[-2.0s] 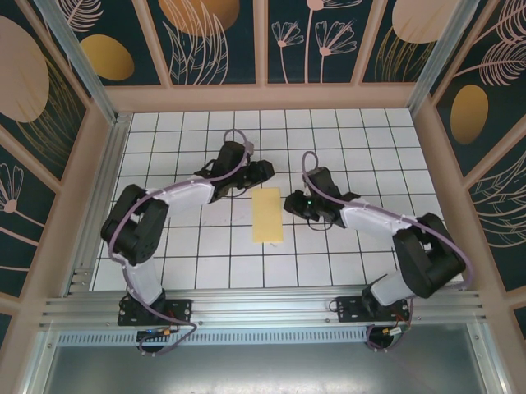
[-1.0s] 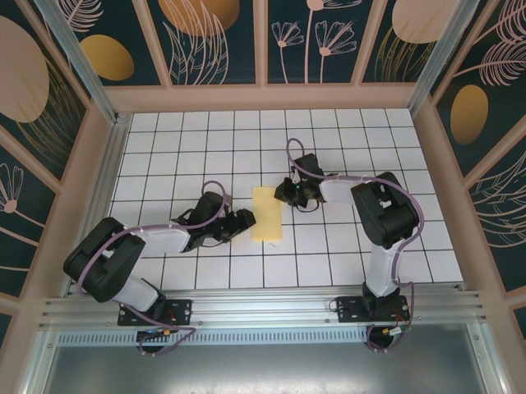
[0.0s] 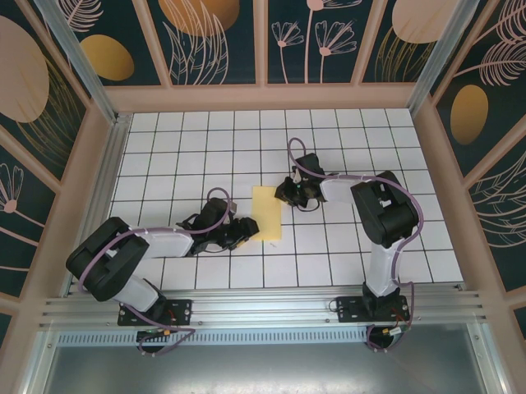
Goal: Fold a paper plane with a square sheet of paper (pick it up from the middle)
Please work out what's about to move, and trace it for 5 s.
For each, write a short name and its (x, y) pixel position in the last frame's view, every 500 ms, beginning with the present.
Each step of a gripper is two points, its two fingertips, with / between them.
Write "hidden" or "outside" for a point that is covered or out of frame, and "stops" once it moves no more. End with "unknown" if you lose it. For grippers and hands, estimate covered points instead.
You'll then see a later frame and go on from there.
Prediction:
robot's left gripper: (248, 239)/(258, 231) (253, 236)/(256, 234) (250, 235)/(250, 235) (248, 234)/(248, 234) (253, 227)/(256, 225) (260, 220)/(265, 217) (264, 216)/(269, 211) stops
robot's right gripper: (277, 197)/(280, 199) (277, 197)/(279, 199) (278, 199)/(282, 201) (270, 219)/(272, 220) (271, 219)/(273, 220) (271, 218)/(272, 219) (271, 218)/(273, 219) (275, 217)/(277, 218) (274, 214)/(278, 216) (271, 211)/(276, 213) (275, 213)/(275, 213)

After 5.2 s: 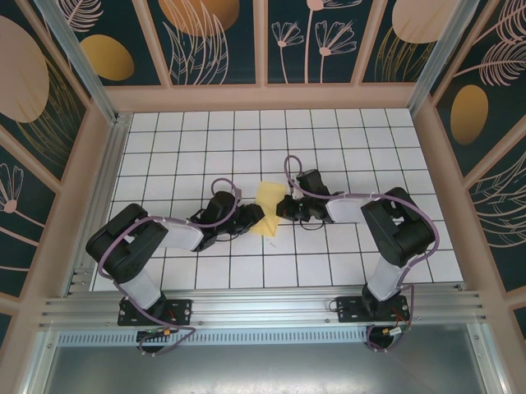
robot's left gripper: (259, 218)/(264, 214) (255, 226)/(258, 223) (256, 226)/(258, 225) (256, 226)/(258, 225) (256, 226)/(258, 225) (256, 226)/(258, 225) (260, 213)/(262, 212) (257, 217)/(258, 216) (257, 217)/(258, 217) (257, 217)/(259, 216) (266, 202)/(268, 201)

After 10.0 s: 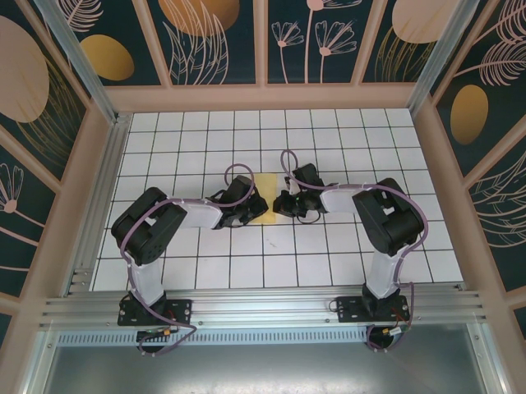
yellow folded paper: (262, 199) (262, 199) (262, 199) (262, 199) (262, 199) (262, 204) (261, 208) stops
robot's left gripper: (264, 208)/(265, 207) (264, 208)/(265, 207) (264, 208)/(265, 208) (258, 212)/(261, 210) (258, 211)/(262, 209) (259, 215)/(263, 213) (255, 214)/(258, 212) stops
robot's right gripper: (274, 210)/(275, 210) (275, 201)/(276, 201) (271, 209)/(274, 210) (273, 186)/(280, 188) (269, 184)/(274, 185) (270, 199)/(275, 201) (265, 194)/(273, 196) (262, 206)/(274, 208) (261, 212)/(271, 214) (259, 215)/(271, 216) (264, 211)/(268, 212)

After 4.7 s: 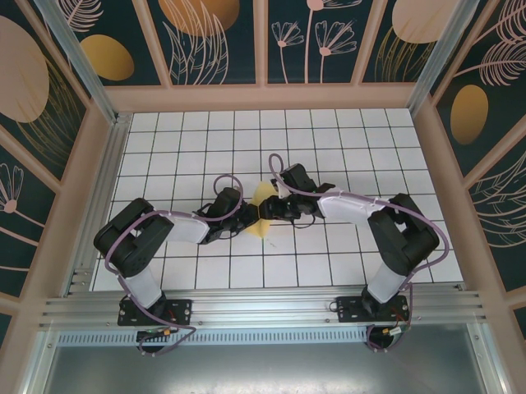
robot's left gripper: (255, 217)/(259, 214) (255, 217)/(259, 214) (245, 222)/(249, 220) (245, 223)/(248, 222) (247, 222)/(248, 222) (248, 221)/(249, 221) (249, 221)/(251, 220) (253, 223)/(255, 221) (255, 228)/(256, 228) stops
robot's right gripper: (261, 215)/(271, 215) (266, 211)/(267, 211) (267, 213)/(267, 213) (265, 213)/(265, 213) (267, 213)/(267, 213) (270, 209)/(270, 209) stops

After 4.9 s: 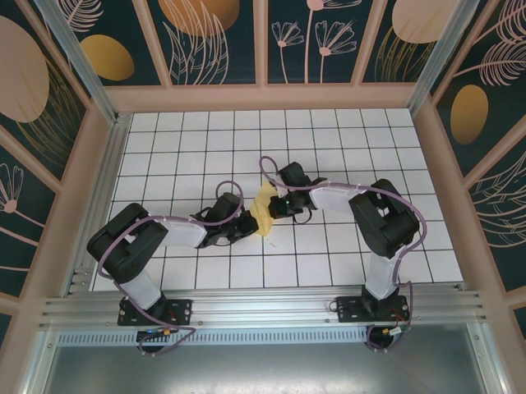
robot's left gripper: (256, 227)/(256, 227) (261, 222)/(262, 221) (266, 226)/(266, 226) (265, 228)/(266, 228) (264, 229)/(265, 229) (264, 229)/(265, 228) (264, 229)/(264, 228) (264, 229)/(266, 228) (266, 232)/(267, 231) (268, 234)/(270, 233) (255, 219)/(256, 219)

